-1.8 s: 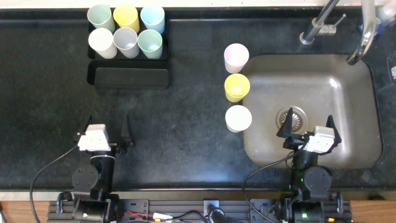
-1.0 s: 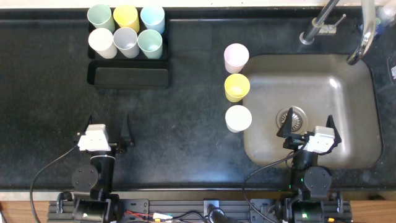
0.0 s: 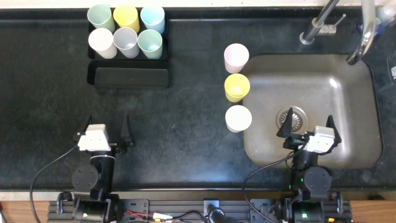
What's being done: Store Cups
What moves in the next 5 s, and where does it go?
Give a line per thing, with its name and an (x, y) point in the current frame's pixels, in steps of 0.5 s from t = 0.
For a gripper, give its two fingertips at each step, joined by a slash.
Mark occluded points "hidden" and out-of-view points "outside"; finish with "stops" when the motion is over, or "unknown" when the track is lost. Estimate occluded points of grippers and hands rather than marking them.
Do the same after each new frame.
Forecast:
pink cup: (236, 58) (236, 58) (236, 58) (236, 58) (236, 58) (232, 55) (229, 52) (186, 54) (116, 59) (92, 59) (96, 58)
robot's left gripper: (90, 114)/(123, 113) (104, 39)/(139, 46) (211, 24)/(244, 28) (212, 49)/(242, 44) (208, 58)/(237, 52) (205, 57)/(233, 51) (220, 53)/(220, 53) (161, 28)/(161, 27) (79, 66)/(79, 66) (79, 65)/(79, 64) (85, 67)/(85, 66)

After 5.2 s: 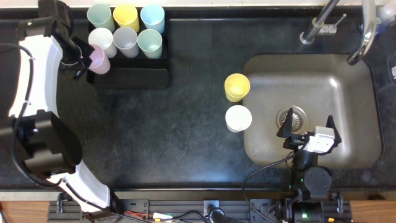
pink cup: (97, 59) (97, 61) (98, 64) (98, 67) stops
yellow cup: (237, 87) (237, 87) (237, 87) (237, 87) (237, 87) (237, 87) (237, 87) (237, 87) (237, 87) (234, 89) (222, 85)
robot's left gripper: (85, 66)/(85, 65) (86, 67)/(86, 66) (83, 71)/(84, 70) (87, 76)/(87, 76) (88, 74)/(88, 74) (82, 89)/(98, 64) (119, 59)/(144, 38) (213, 92)/(243, 81) (208, 101)/(236, 89) (219, 93)/(223, 91) (207, 87)/(207, 86)

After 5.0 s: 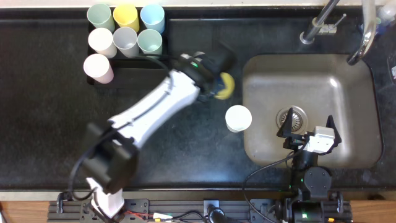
yellow cup: (222, 85) (142, 64) (125, 63) (126, 66) (126, 68) stops
robot's left gripper: (207, 87)/(207, 86) (122, 68)/(122, 68) (113, 70)/(113, 70) (116, 73)/(117, 73) (108, 85)/(124, 61) (74, 95)/(104, 71) (85, 100)/(121, 100) (96, 112)/(130, 115) stops
robot's right gripper: (294, 110)/(330, 117) (294, 110)/(330, 117) (294, 110)/(330, 117) (294, 110)/(330, 117) (294, 110)/(330, 117) (294, 110)/(330, 117) (294, 110)/(330, 117) (294, 110)/(330, 117) (294, 110)/(330, 117) (294, 110)/(330, 117) (297, 108)/(338, 109)

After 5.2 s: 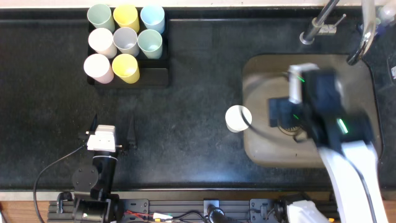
white cup: (238, 118) (238, 118) (238, 118) (239, 117) (212, 84) (170, 47) (154, 70) stops
robot's right gripper: (277, 111)/(314, 103) (250, 112)/(278, 98) (245, 118)/(270, 103) (255, 113)/(260, 110) (241, 69)/(241, 69) (177, 56)/(177, 56) (168, 62)/(168, 62) (168, 66)/(168, 66) (170, 69)/(170, 69) (158, 77)/(179, 57) (166, 50)/(193, 33)

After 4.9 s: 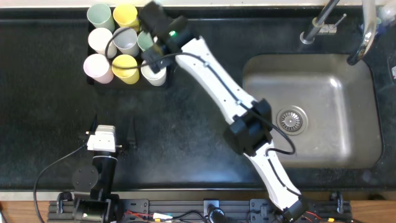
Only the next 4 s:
robot's right gripper: (159, 62)/(183, 43) (285, 36)/(329, 39) (310, 69)/(348, 82) (308, 101)/(340, 115) (301, 109)/(333, 123) (297, 109)/(328, 121) (269, 113)/(300, 113) stops

